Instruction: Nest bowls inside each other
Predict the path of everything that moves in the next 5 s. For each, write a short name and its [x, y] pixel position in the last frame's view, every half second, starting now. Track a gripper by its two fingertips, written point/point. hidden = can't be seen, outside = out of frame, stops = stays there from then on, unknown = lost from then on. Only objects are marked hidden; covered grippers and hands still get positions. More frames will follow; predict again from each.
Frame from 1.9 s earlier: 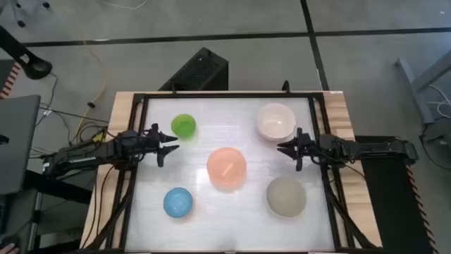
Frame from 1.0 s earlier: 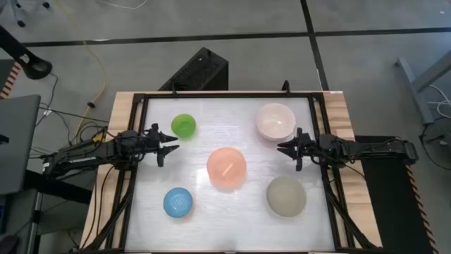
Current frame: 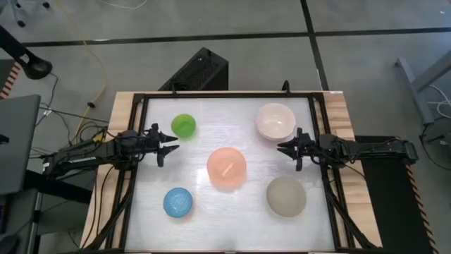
peach bowl: [226, 168] [226, 168] [226, 168] [226, 168] [226, 168] [226, 168] [226, 168] [226, 168] [226, 168] [231, 160] [253, 138]
right gripper: [277, 145]/[277, 149] [277, 145]/[277, 149] [277, 144]/[277, 148] [280, 137]/[280, 141] [278, 136]/[278, 140] [271, 152]/[272, 155] [254, 166]/[256, 169] [235, 156]/[241, 159] [234, 156]/[239, 157] [241, 149]/[243, 150] [264, 129]/[266, 130]

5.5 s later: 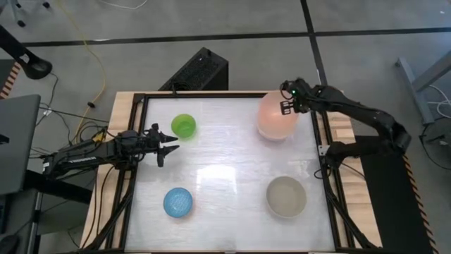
right gripper: [292, 107]/[294, 107] [289, 111]/[291, 112] [288, 112]/[291, 114] [288, 110]/[292, 113] [281, 115]/[285, 119] [279, 114]/[283, 118] [277, 114]/[281, 118] [273, 119]/[277, 124] [275, 161]/[280, 167] [289, 182]/[296, 186] [292, 186]/[300, 188]

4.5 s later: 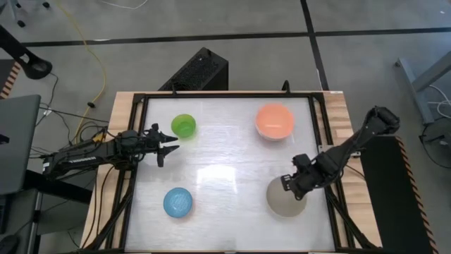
gray bowl: [286, 197] [286, 197] [286, 197] [271, 182] [256, 134] [272, 110] [273, 114] [274, 117] stops
right gripper: [289, 182]/[296, 186] [292, 186]/[300, 188] [292, 188]/[295, 188] [283, 177]/[285, 177] [271, 133]/[273, 134] [285, 107]/[288, 108] [286, 109]/[288, 110] [286, 111]/[289, 112] [286, 112]/[289, 113] [281, 112]/[285, 117] [278, 118]/[281, 124]

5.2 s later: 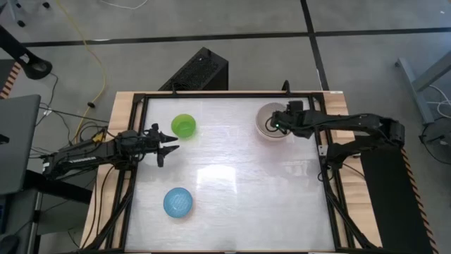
blue bowl: [178, 202] [178, 202] [178, 202] [178, 202] [178, 202] [178, 202] [178, 202] [178, 202] [180, 202] [185, 201] [218, 173]
right gripper: [277, 120]/[280, 126] [276, 121]/[279, 128] [245, 129]/[248, 136] [202, 165]/[208, 170] [185, 191]/[192, 195] [185, 196]/[192, 199] [182, 193]/[190, 195] [183, 194]/[189, 196] [188, 195]/[190, 196] [192, 193]/[194, 194] [224, 168]/[226, 168]

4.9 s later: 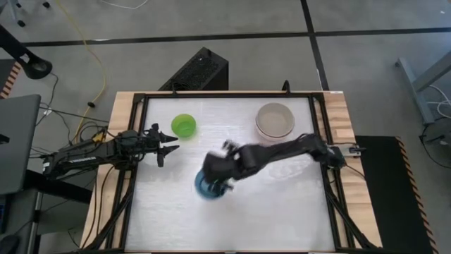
blue bowl: [210, 183] [249, 132] [266, 112] [269, 114] [273, 116] stops
right gripper: [216, 177]/[218, 178] [257, 129]/[259, 130] [275, 111]/[277, 112] [278, 112]/[280, 113] [281, 113]/[283, 114] [280, 112]/[282, 114] [279, 111]/[282, 114] [276, 109]/[281, 113] [276, 109]/[281, 113] [277, 110]/[282, 114] [271, 111]/[276, 115]

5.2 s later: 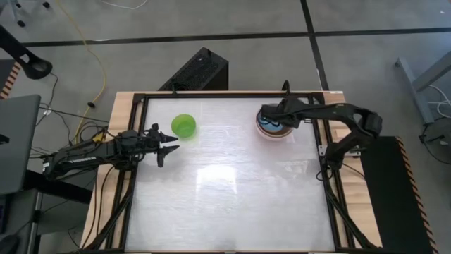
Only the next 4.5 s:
green bowl: [183, 126] [183, 126] [183, 126] [183, 126] [183, 126] [183, 126] [185, 127] [203, 124] [242, 115] [266, 110]
right gripper: [268, 111]/[272, 116] [268, 111]/[273, 116] [230, 106]/[230, 117] [203, 112]/[207, 120] [190, 118]/[197, 122] [190, 121]/[197, 123] [193, 124]/[196, 125] [210, 121]/[212, 121] [250, 113]/[251, 114] [273, 109]/[275, 110]

